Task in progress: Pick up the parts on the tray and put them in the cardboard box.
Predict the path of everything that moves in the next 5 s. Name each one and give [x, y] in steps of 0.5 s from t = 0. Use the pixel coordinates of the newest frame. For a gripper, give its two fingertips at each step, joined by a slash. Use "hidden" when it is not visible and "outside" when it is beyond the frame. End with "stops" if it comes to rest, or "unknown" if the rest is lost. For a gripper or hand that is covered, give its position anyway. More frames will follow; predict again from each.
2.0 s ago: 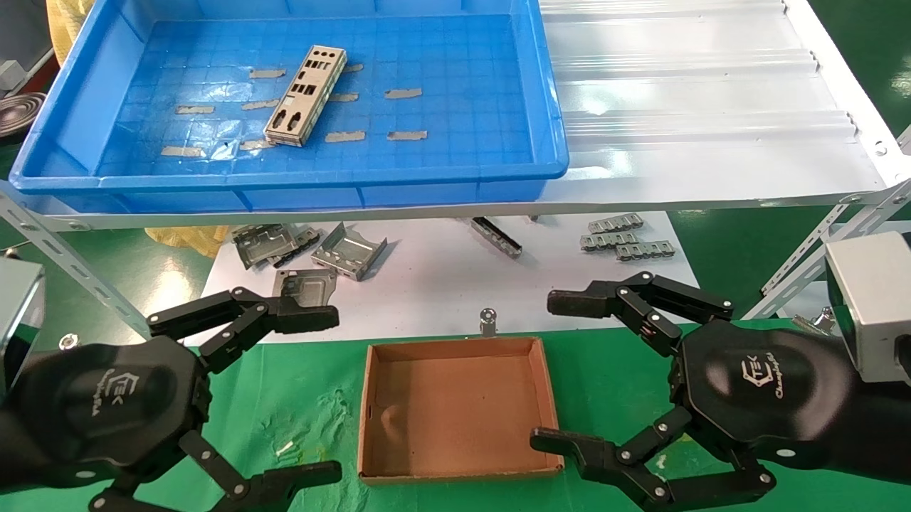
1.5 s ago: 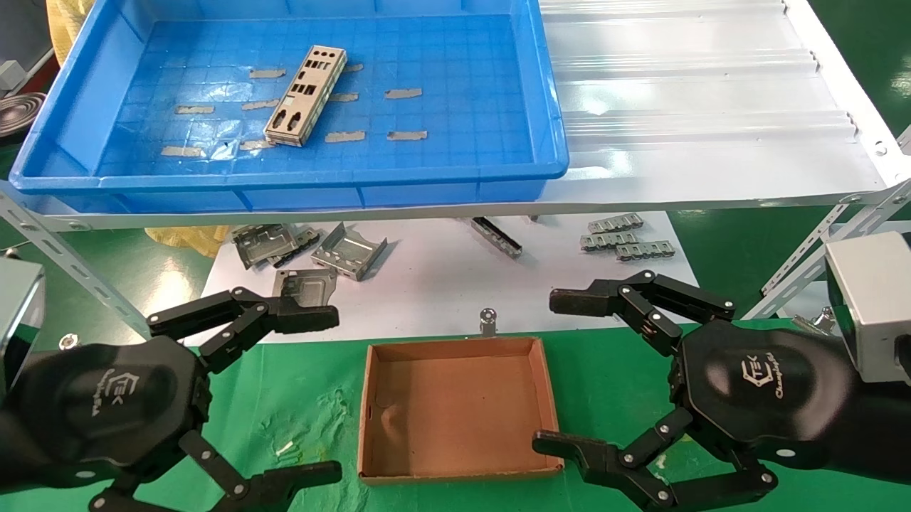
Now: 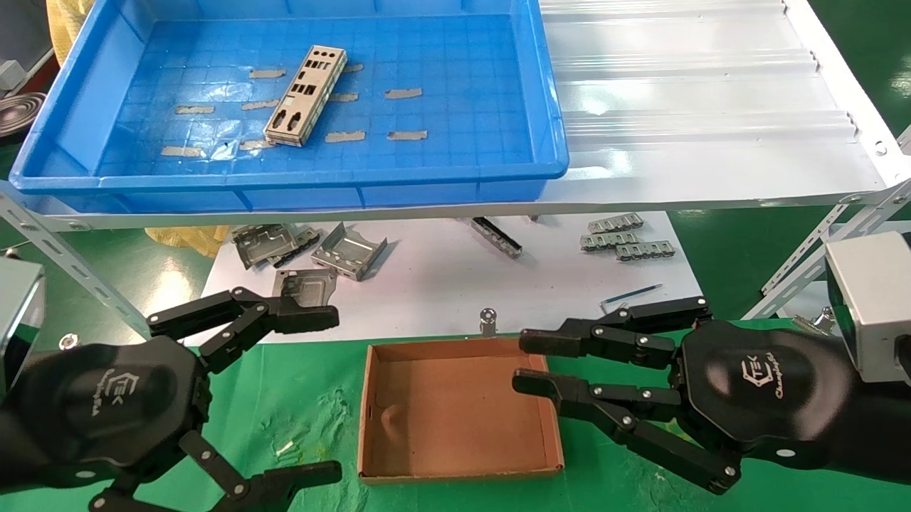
robot's left gripper: [329, 457]/[329, 333] [329, 457]/[329, 333] [329, 457]/[329, 333] [345, 353]/[333, 252] [365, 108]/[328, 52] [359, 72]/[317, 31] [343, 81]/[298, 50] [335, 86]/[289, 60] [335, 84]/[294, 60] [332, 79]/[306, 63] [328, 71]/[310, 61]
robot's right gripper: [519, 391]/[523, 338] [517, 369]/[518, 357] [517, 367]/[518, 360] [517, 368]/[518, 359] [518, 384]/[521, 344] [526, 415]/[533, 321] [539, 440]/[546, 305] stops

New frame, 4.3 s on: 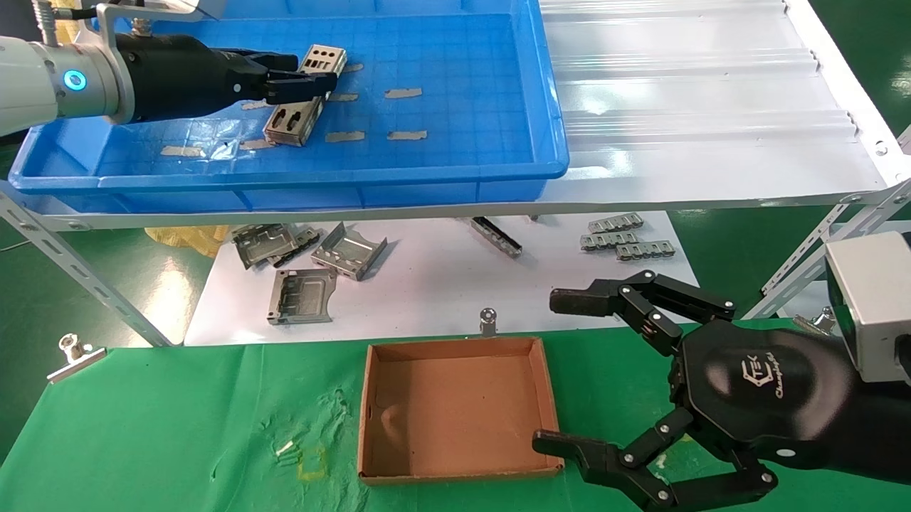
metal I/O shield plate: [305, 92] [299, 88] [299, 87] [298, 88] [296, 90] [295, 83] [292, 65] [295, 48] [339, 140] [403, 354] [459, 380]
robot's left gripper: [334, 82]/[301, 63] [329, 74]/[310, 62] [329, 71]/[311, 61] [329, 75]/[310, 64] [334, 79]/[304, 61] [331, 76]/[300, 58] [324, 67]/[306, 55] [324, 23]/[307, 12] [383, 89]/[372, 67] [429, 319]/[429, 291] [475, 375]/[474, 352]

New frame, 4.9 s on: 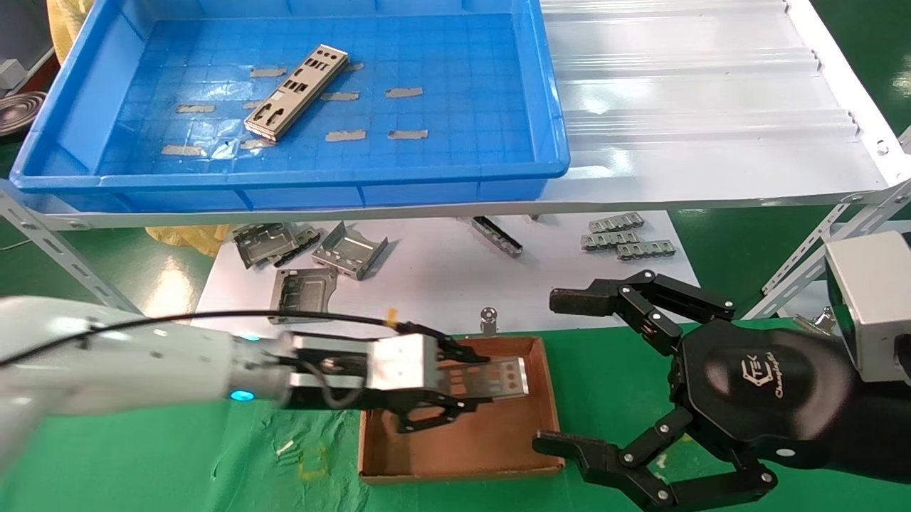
robot's left gripper: [471, 369]/[470, 345] [480, 381]/[479, 359] [484, 384]/[481, 355] [493, 388]/[482, 336] [487, 391]/[472, 324] [458, 378]/[440, 306] [419, 376]/[402, 297] [373, 401]/[362, 304] [330, 457]/[329, 333] stops

